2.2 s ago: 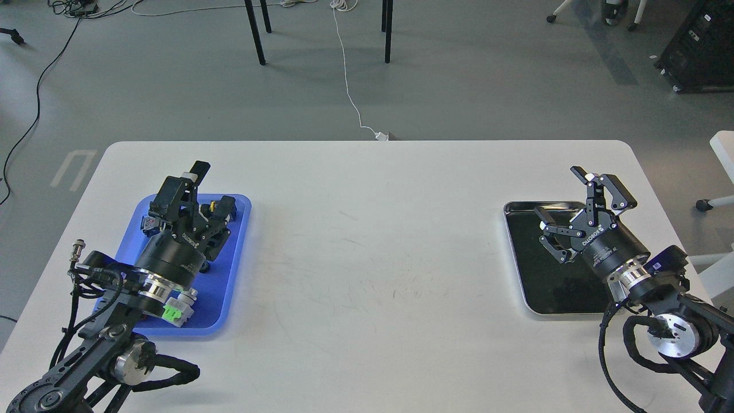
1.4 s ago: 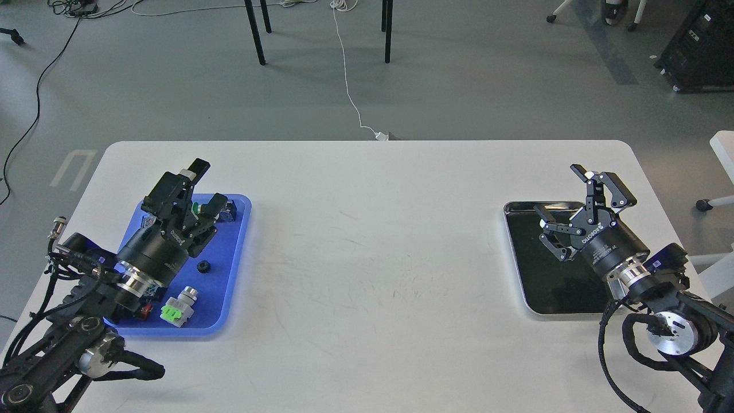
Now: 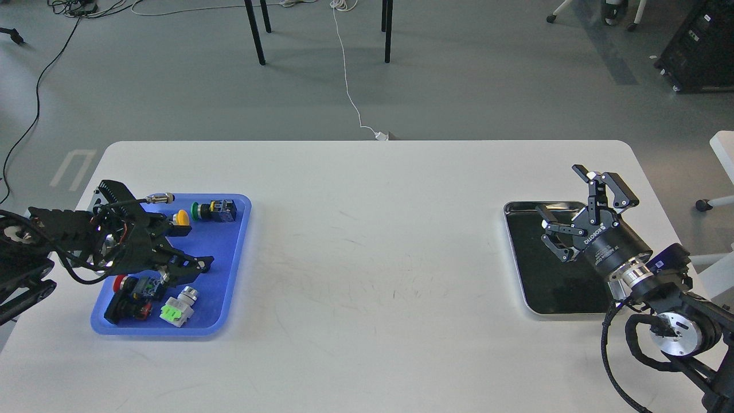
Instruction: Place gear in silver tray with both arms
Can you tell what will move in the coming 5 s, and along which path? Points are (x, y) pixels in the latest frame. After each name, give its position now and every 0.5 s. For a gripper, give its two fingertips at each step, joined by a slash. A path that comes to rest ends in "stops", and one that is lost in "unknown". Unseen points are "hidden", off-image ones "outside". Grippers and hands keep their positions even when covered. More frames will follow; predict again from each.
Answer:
robot's left gripper: (211, 261)/(189, 234) (208, 261)/(190, 240) (208, 271)/(192, 253) (208, 272)/(193, 254) (208, 271)/(194, 256) (211, 274)/(197, 259) (211, 276)/(197, 261) (209, 276)/(195, 260) (210, 274)/(196, 259) (208, 271)/(194, 256) (208, 265)/(194, 249)

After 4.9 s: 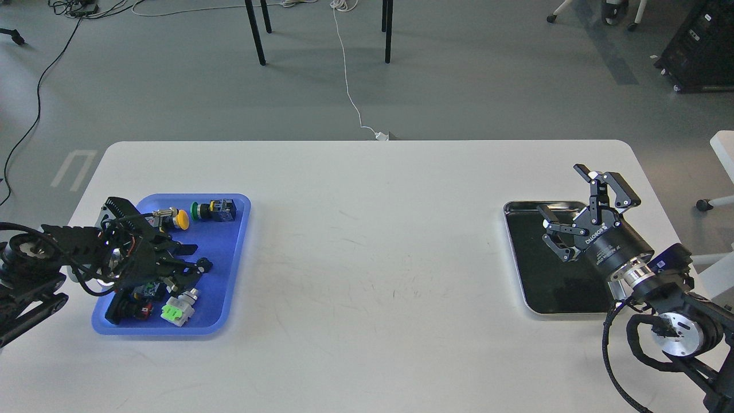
small black gear: (204, 264) (202, 260) (201, 259) (246, 226) (352, 242) (398, 270) (414, 292) stops
robot's left gripper: (208, 268)/(194, 252) (208, 266)/(194, 250) (205, 261)/(201, 258) (242, 225)/(240, 221) (369, 245)/(367, 240) (407, 286)/(405, 279) (419, 299)/(415, 285) (428, 310)/(415, 267) (410, 185)/(388, 188) (179, 133)/(207, 167) (165, 128)/(205, 161)
robot's right gripper: (577, 166)/(542, 204) (577, 166)/(542, 203) (577, 166)/(542, 203) (578, 165)/(543, 202) (583, 167)/(549, 204) (590, 165)/(555, 203) (597, 167)/(562, 205) (598, 168)/(563, 206) (553, 179)/(532, 219) (458, 236)/(481, 239) (425, 294)/(439, 256)

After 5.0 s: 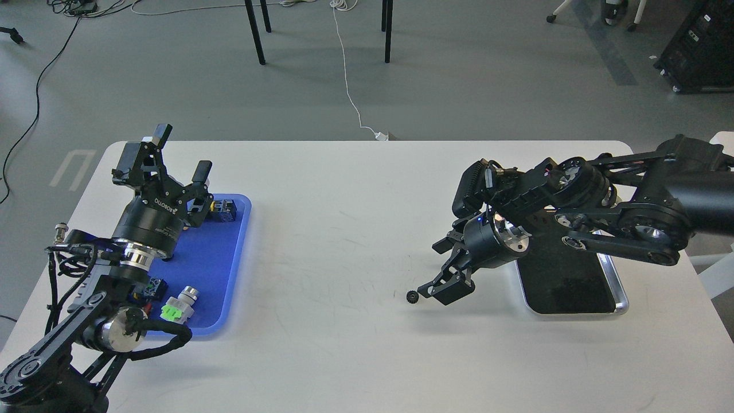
small black gear: (412, 297) (412, 297) (412, 297) (412, 297) (412, 297) (416, 288) (454, 250) (524, 213) (543, 239) (553, 247) (557, 250)
robot's left gripper: (165, 128)/(205, 161) (158, 128)/(199, 161) (149, 128)/(191, 160) (143, 125)/(186, 157) (141, 124)/(185, 156) (141, 124)/(185, 156) (141, 123)/(186, 155) (151, 124)/(196, 155) stops
robot's right gripper: (425, 293)/(438, 255) (413, 306)/(417, 273) (413, 311)/(417, 282) (413, 307)/(416, 287) (411, 307)/(413, 292) (413, 304)/(413, 298) (456, 249)/(458, 243) (531, 211)/(534, 206) (549, 247)/(553, 240) (553, 260)/(572, 230) (499, 201)/(527, 184)

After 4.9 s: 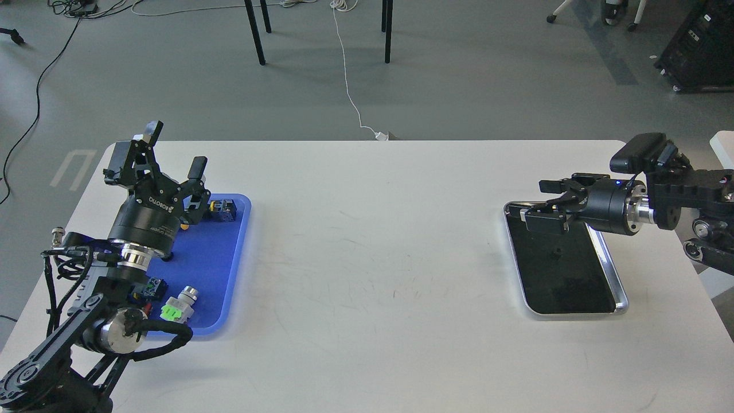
small black gear: (166, 255) (166, 255) (166, 255) hidden (166, 255) (166, 255) (166, 255) (193, 242) (252, 220) (377, 227) (417, 249)
robot's left gripper: (156, 125)/(200, 157) (152, 127)/(195, 159) (211, 169)/(202, 187) (168, 257)/(138, 241) (167, 258)/(146, 247) (175, 260)/(155, 248) (176, 260)/(166, 254) (177, 256)/(172, 253) (260, 216)/(255, 210) (395, 230)/(392, 222) (437, 262)/(433, 255)
robot's right gripper: (522, 221)/(549, 194) (545, 108)/(533, 151) (546, 157)/(517, 198) (533, 168)/(508, 210) (532, 168)/(507, 209) (533, 166)/(508, 208) (534, 163)/(509, 205) (535, 162)/(509, 204) (543, 158)/(517, 200) (580, 151)/(550, 192) (596, 150)/(561, 190)

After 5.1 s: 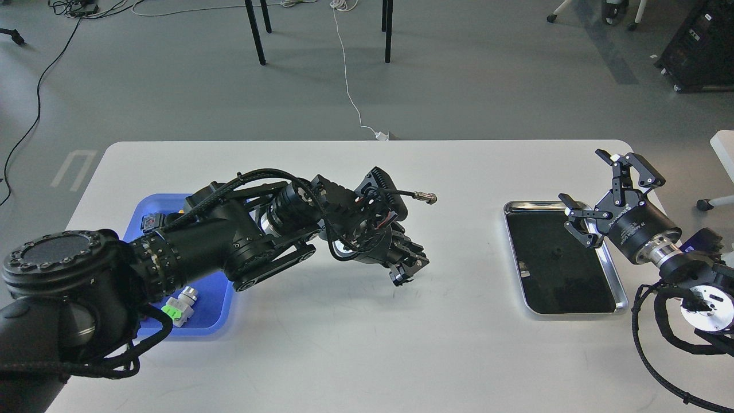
small black gear: (421, 256) (400, 273) (404, 276) (404, 278) (404, 278) hidden hidden hidden (404, 278) stops
robot's left gripper: (425, 262)/(422, 255) (404, 277)/(400, 269) (413, 292)/(398, 262) (481, 238)/(455, 200) (304, 129)/(311, 162) (178, 136)/(214, 171) (152, 127)/(197, 160) (140, 128)/(187, 160) stops
robot's right gripper: (598, 152)/(564, 192) (600, 157)/(566, 197) (599, 159)/(565, 199) (597, 161)/(564, 201) (560, 179)/(539, 221) (505, 176)/(508, 211) (420, 246)/(449, 225) (397, 277)/(416, 241) (398, 285)/(414, 250) (402, 284)/(412, 262) (399, 290)/(408, 268)

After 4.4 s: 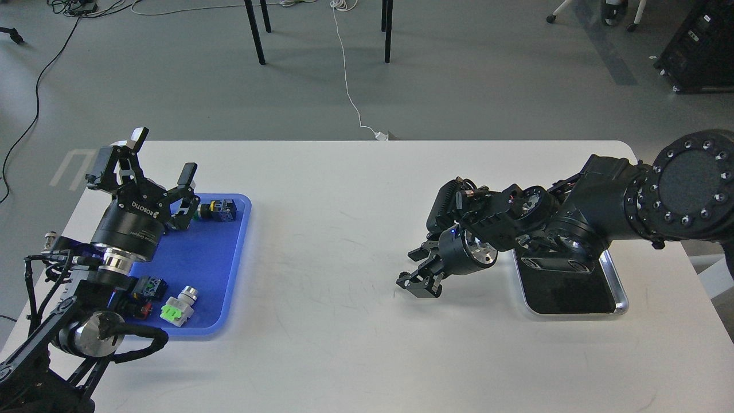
small black gear: (404, 278) (404, 278) (404, 278) (404, 278) (404, 278) (404, 278) (404, 278) (404, 278) (409, 270) (452, 236) (553, 258)
robot's right gripper: (403, 285)/(413, 261) (400, 289)/(409, 267) (402, 289)/(411, 269) (401, 286)/(409, 269) (400, 286)/(408, 270) (401, 286)/(408, 272) (403, 289)/(409, 276) (404, 289)/(408, 281) (400, 278)/(404, 270) (453, 235)/(457, 227) (569, 273)/(575, 266)

